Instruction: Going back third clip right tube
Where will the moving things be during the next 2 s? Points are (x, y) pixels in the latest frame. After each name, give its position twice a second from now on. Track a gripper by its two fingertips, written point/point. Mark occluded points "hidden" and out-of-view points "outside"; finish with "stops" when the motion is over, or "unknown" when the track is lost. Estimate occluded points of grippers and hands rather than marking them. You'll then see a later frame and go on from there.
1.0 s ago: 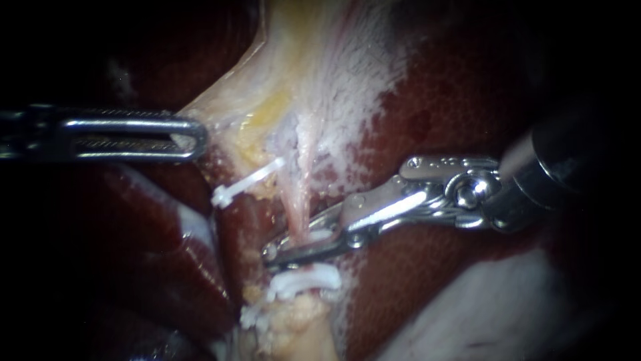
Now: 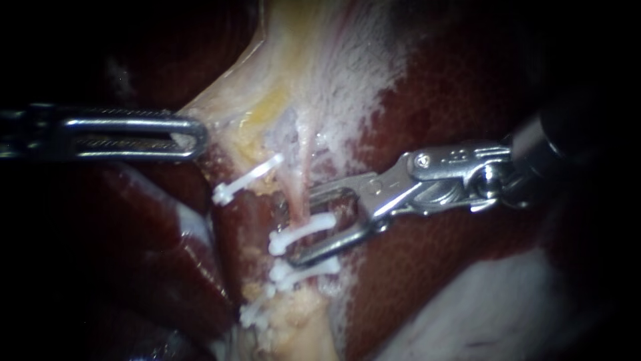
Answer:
white surgical clip: (301, 232) (303, 232) (305, 231) (313, 229) (319, 227)
yellowish gallbladder tissue: (274, 96) (274, 96) (277, 96) (289, 94) (299, 92)
left gripper: (206, 140)/(201, 129) (206, 139)/(201, 128) (212, 139)/(206, 129) (244, 149)/(237, 139) (269, 157)/(261, 147)
right gripper: (279, 206)/(287, 261) (340, 185)/(347, 248) (388, 170)/(395, 238) (389, 173)/(398, 241) (391, 175)/(400, 244)

